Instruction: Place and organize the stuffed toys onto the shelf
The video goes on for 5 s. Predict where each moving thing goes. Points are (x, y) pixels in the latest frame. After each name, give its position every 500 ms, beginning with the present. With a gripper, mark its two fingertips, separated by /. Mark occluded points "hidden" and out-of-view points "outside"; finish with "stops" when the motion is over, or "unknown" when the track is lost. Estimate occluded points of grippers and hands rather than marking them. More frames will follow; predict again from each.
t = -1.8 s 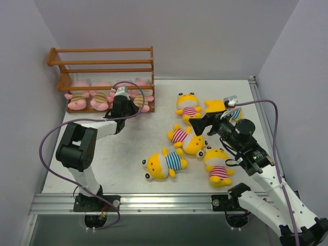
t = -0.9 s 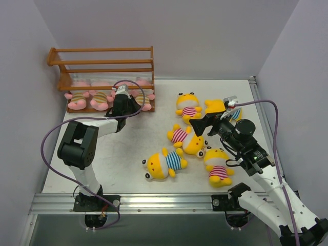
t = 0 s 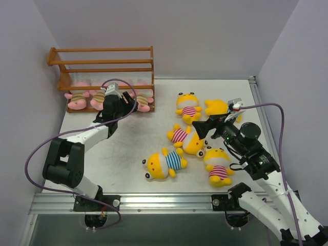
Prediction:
robot's left gripper: (128, 107)/(138, 103) (130, 112)/(139, 108) (97, 107)/(105, 99) (87, 109)/(94, 101) (91, 111)/(96, 105) (88, 106)/(93, 100) (87, 106)/(89, 103) (87, 105)/(89, 103) (90, 105)/(91, 102) (90, 109)/(92, 102) (87, 106)/(92, 95)
robot's right gripper: (193, 121)/(209, 116) (193, 122)/(209, 116) (192, 122)/(207, 116) (185, 123)/(199, 116) (184, 122)/(197, 116) (183, 122)/(196, 116) (181, 123)/(194, 116) (172, 124)/(185, 118) (170, 124)/(183, 118) (171, 124)/(184, 117) (175, 124)/(188, 117)

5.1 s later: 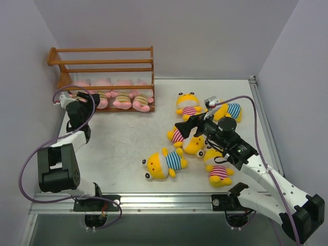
robot's left gripper: (92, 105)/(98, 95) (119, 104)/(130, 98) (132, 107)/(143, 102) (135, 106)/(141, 103) (137, 105)/(138, 104) (137, 105)/(139, 103) (128, 108)/(136, 99) (105, 107)/(117, 98) (90, 115)/(108, 111) (93, 131)/(111, 131) (92, 134)/(110, 133)
robot's right gripper: (176, 124)/(189, 117) (178, 125)/(192, 118) (178, 125)/(192, 119) (178, 125)/(193, 118) (178, 125)/(193, 118) (178, 125)/(193, 119) (179, 125)/(193, 119) (180, 126)/(194, 120) (190, 124)/(208, 121) (197, 136)/(214, 138) (190, 145)/(205, 146)

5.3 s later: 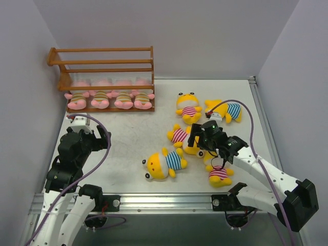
yellow plush with red stripes: (188, 141) (188, 141) (186, 131) (170, 131) (155, 136) (148, 138) (145, 135) (135, 122) (108, 103) (84, 90) (75, 83)
robot's left gripper: (92, 134)/(110, 133) (92, 134)/(110, 133) (98, 134)/(116, 134) (113, 130)/(128, 131) (120, 136)/(133, 135) (125, 144)/(137, 142) (133, 140)/(134, 140) (127, 134)/(127, 134) (103, 116)/(103, 116) (79, 101)/(79, 101) (74, 96)/(74, 95)
robot's right gripper: (189, 141)/(204, 143) (188, 141)/(197, 144) (194, 132)/(194, 132) (180, 128)/(180, 128) (159, 135)/(160, 134) (153, 134)/(154, 134) (151, 133)/(151, 133) (152, 133)/(168, 120) (170, 129)/(188, 117) (171, 132)/(189, 120) (173, 132)/(190, 120)

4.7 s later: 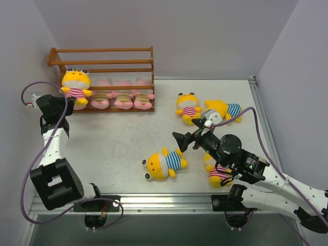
yellow plush with red stripes: (76, 86) (75, 80) (74, 72) (75, 72) stops
robot's left gripper: (74, 98)/(74, 98) (73, 92)/(73, 91) (70, 82)/(70, 82) (71, 83)/(71, 81) (71, 85)/(72, 79) (70, 88)/(72, 76) (63, 90)/(66, 75) (68, 107)/(75, 93) (101, 117)/(116, 114) (114, 131)/(129, 132) (113, 131)/(129, 133)
robot's right gripper: (173, 132)/(190, 120) (172, 133)/(189, 120) (171, 133)/(188, 121) (170, 134)/(187, 122) (170, 134)/(187, 122) (170, 134)/(187, 122) (171, 135)/(188, 123) (179, 124)/(199, 118) (199, 109)/(217, 110) (191, 100)/(207, 97) (185, 104)/(197, 98)

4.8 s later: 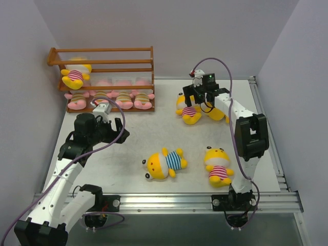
yellow plush with red stripes: (189, 108) (190, 110) (180, 107) (177, 110) (174, 114) (172, 117) (171, 117) (156, 116) (132, 106) (107, 93) (105, 85)
robot's left gripper: (114, 131)/(129, 133) (114, 131)/(129, 133) (118, 132)/(132, 133) (139, 133)/(154, 133) (153, 132)/(169, 133) (155, 125)/(172, 126) (161, 128)/(167, 128) (150, 128)/(151, 128) (122, 117)/(122, 116) (102, 103)/(102, 102) (100, 93)/(100, 93)
robot's right gripper: (186, 101)/(199, 96) (190, 103)/(191, 102) (182, 103)/(182, 103) (178, 114)/(178, 114) (178, 115)/(178, 115) (176, 117)/(177, 117) (175, 117)/(176, 117) (168, 115)/(184, 118) (180, 109)/(198, 110) (186, 109)/(205, 109) (189, 109)/(208, 109)

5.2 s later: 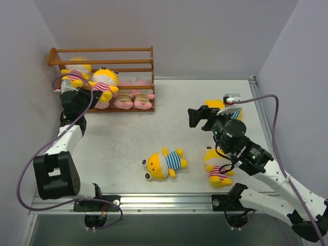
yellow plush with red stripes: (105, 83) (105, 78) (105, 76) (104, 74) (104, 72) stops
robot's left gripper: (100, 92)/(101, 91) (100, 83)/(100, 83) (101, 84)/(101, 84) (100, 81)/(100, 80) (100, 82)/(101, 80) (98, 83)/(100, 79) (98, 81)/(100, 77) (97, 84)/(101, 75) (94, 87)/(98, 75) (82, 93)/(90, 81) (88, 108)/(104, 104)
robot's right gripper: (189, 109)/(209, 108) (190, 109)/(209, 108) (190, 109)/(210, 108) (190, 110)/(210, 108) (190, 109)/(210, 108) (190, 110)/(210, 108) (190, 110)/(209, 108) (190, 110)/(209, 109) (191, 111)/(210, 110) (194, 115)/(214, 114) (207, 128)/(225, 133)

